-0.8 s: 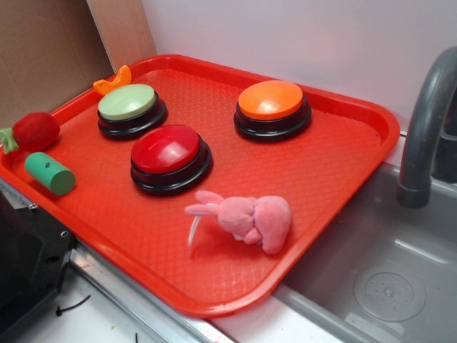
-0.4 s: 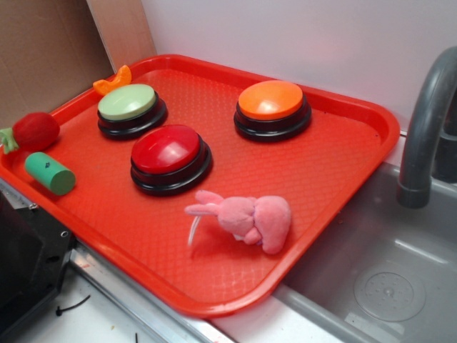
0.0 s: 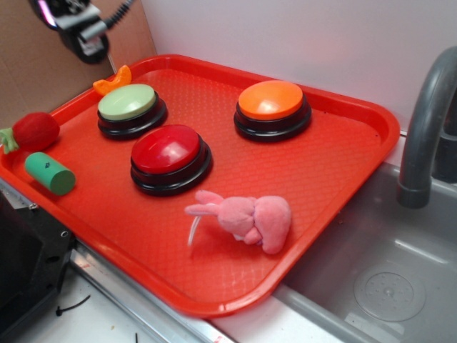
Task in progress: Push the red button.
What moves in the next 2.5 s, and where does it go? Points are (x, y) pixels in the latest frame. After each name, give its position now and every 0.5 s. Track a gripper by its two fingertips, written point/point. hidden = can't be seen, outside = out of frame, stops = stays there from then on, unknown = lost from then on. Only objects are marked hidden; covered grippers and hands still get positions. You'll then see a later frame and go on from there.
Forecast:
robot's right gripper: (67, 24)/(95, 47) (154, 99)/(175, 127) (175, 125)/(194, 154) (155, 106)/(176, 134) (141, 80)/(165, 105) (130, 66)/(153, 89)

